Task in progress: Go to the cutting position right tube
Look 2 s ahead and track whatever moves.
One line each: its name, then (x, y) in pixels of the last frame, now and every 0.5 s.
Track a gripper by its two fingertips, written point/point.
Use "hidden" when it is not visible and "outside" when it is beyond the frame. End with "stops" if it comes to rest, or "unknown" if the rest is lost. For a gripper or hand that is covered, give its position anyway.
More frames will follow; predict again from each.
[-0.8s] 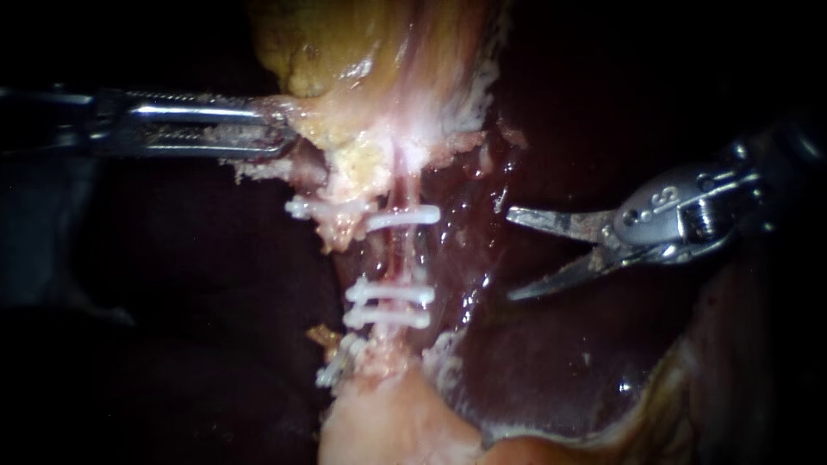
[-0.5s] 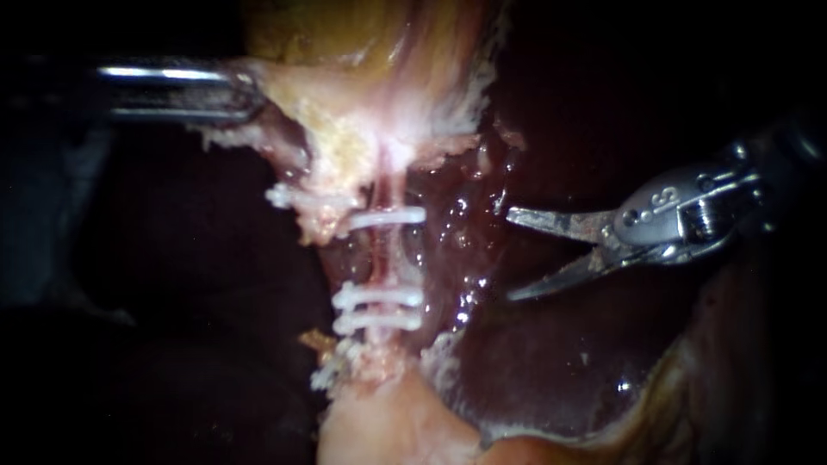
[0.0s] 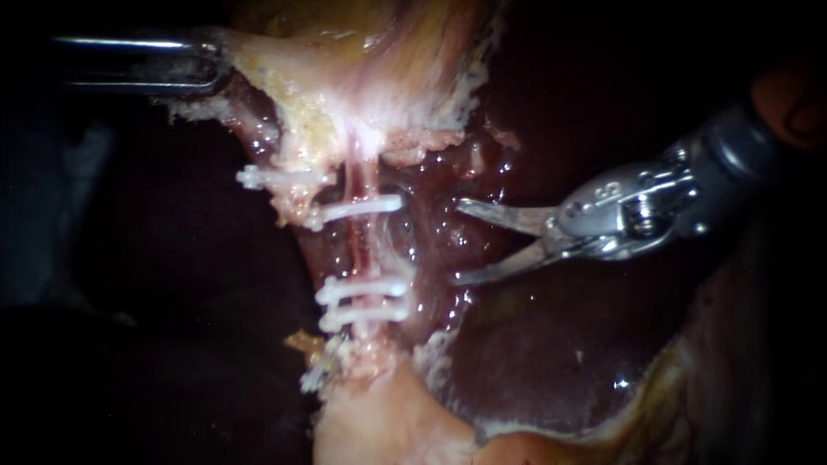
pink tube with white clips: (366, 248) (366, 249) (356, 252) (343, 253) (335, 267)
right gripper: (456, 203)/(452, 280) (371, 218)/(346, 285) (327, 226)/(317, 292) (290, 229)/(278, 291) (257, 251)/(253, 317)

